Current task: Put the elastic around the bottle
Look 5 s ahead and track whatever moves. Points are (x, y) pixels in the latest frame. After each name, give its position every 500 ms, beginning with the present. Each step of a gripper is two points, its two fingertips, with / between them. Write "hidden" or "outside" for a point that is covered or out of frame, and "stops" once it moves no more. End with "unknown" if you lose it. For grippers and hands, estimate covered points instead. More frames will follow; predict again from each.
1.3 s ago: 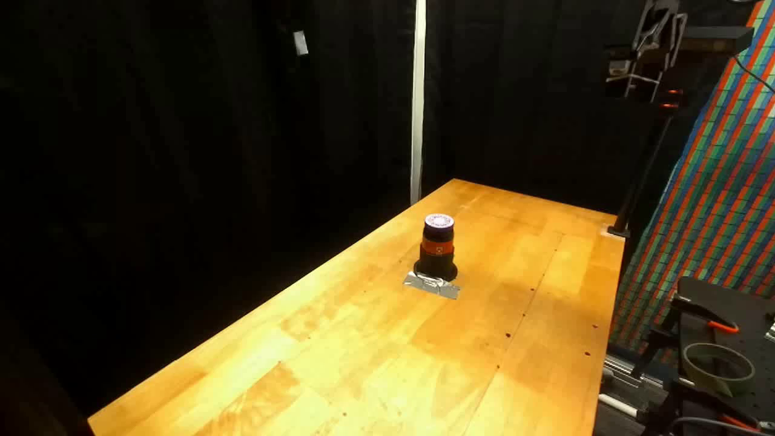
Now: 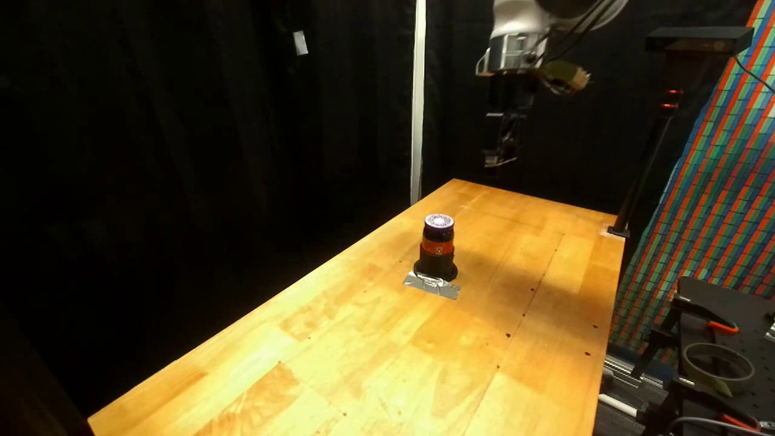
white elastic band: (500, 161) (460, 190) (429, 214) (428, 220) (435, 225) (441, 229) (443, 232) (443, 235) stops
gripper: (507, 169)/(492, 176) (455, 201)/(439, 212) (438, 211)/(423, 226) (437, 217)/(422, 233) (449, 223)/(434, 240) (455, 226)/(440, 243) (465, 230)/(449, 248) (462, 243)/(454, 253) (461, 257)/(458, 261) stops

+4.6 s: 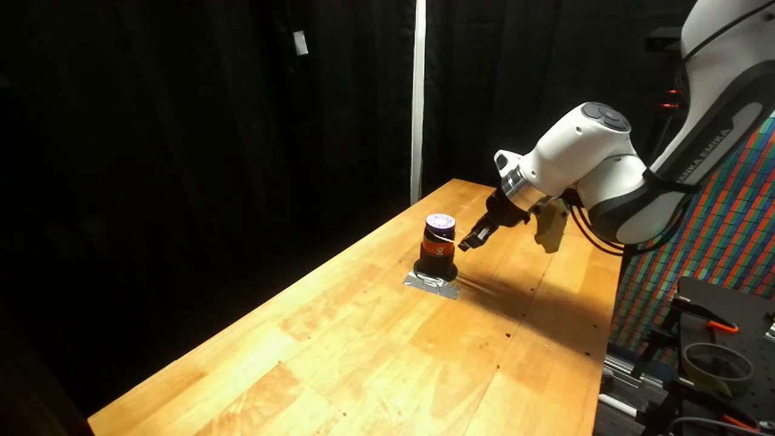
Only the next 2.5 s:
gripper: (463, 246)/(461, 250) (463, 257)/(460, 262) (468, 255)/(464, 259) (475, 242)/(470, 245) (479, 235)/(475, 238) (477, 213)/(466, 221)

